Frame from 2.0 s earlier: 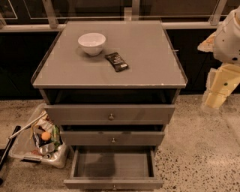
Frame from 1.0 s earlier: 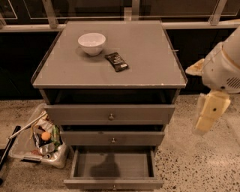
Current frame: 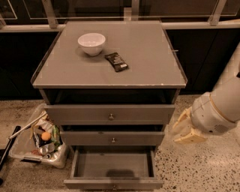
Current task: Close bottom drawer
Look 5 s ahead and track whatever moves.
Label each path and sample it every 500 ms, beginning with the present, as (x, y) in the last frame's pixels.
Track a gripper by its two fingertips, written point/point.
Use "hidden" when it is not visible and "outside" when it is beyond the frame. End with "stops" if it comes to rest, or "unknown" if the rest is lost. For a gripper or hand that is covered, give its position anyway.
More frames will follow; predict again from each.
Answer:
robot gripper with yellow fingers: (172, 130)/(174, 141) (170, 132)/(172, 140) (162, 139)/(163, 145) (154, 145)/(155, 149) (154, 148)/(154, 152) (153, 151)/(153, 154) (150, 153)/(150, 156) (147, 159)/(147, 162) (145, 165)/(145, 168) (143, 170)/(143, 173) (141, 173)/(141, 176)

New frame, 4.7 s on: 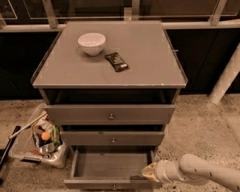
gray wooden drawer with knob: (114, 167) (114, 167) (114, 167) (114, 167) (114, 167) (114, 167) (114, 167) (114, 167) (114, 164) (114, 159) (114, 151)
robot gripper with yellow fingers: (142, 171)/(143, 174) (140, 174)/(140, 177) (137, 179)/(137, 182) (133, 185)/(134, 188) (130, 188)/(131, 190) (130, 188)/(130, 190) (130, 188)/(130, 190) (130, 188)/(130, 190) (132, 184)/(130, 190) (132, 176)/(129, 189) (129, 165)/(125, 179)

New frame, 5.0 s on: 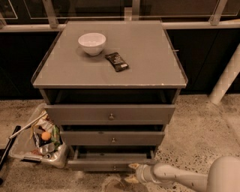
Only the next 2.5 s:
gray wooden drawer with knob: (114, 151) (114, 149) (114, 148) (114, 147) (114, 144) (114, 141)
robot gripper with yellow fingers: (129, 165)/(125, 179) (129, 164)/(126, 173) (129, 162)/(128, 167) (129, 161)/(128, 164) (131, 158)/(127, 171) (132, 154)/(126, 179)

